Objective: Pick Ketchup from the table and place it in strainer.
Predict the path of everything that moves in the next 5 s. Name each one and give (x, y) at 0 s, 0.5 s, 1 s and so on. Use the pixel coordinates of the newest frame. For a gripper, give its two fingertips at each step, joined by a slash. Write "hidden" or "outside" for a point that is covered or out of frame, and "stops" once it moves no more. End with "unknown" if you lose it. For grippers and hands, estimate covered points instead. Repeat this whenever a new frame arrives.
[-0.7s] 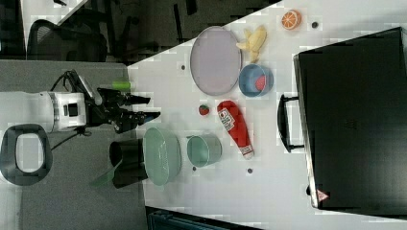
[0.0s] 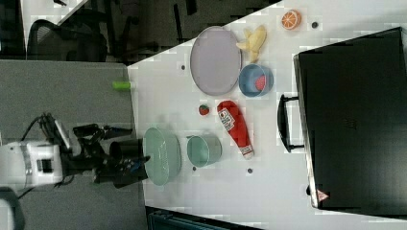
red plush ketchup bottle: (235, 128) (235, 128) (235, 128) (235, 128) (235, 128) (235, 127) (232, 126) (202, 126) (171, 126) (154, 133) (143, 143)
black robot gripper: (132, 131)/(150, 158) (160, 128)/(175, 146) (188, 125)/(201, 134) (216, 123)/(226, 122) (234, 132)/(245, 133) (236, 129)/(246, 130) (235, 126)/(244, 126) (203, 127)/(213, 127) (170, 128)/(182, 128) (154, 135)/(164, 135) (144, 145)/(153, 145)

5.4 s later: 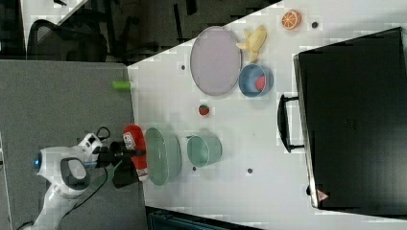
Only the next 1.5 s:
red plush ketchup bottle: (135, 151) (143, 148) (152, 149) (158, 151)
black robot gripper: (137, 152)/(146, 152) (144, 150)/(151, 150) (147, 150)/(155, 150) (149, 151)/(156, 152)

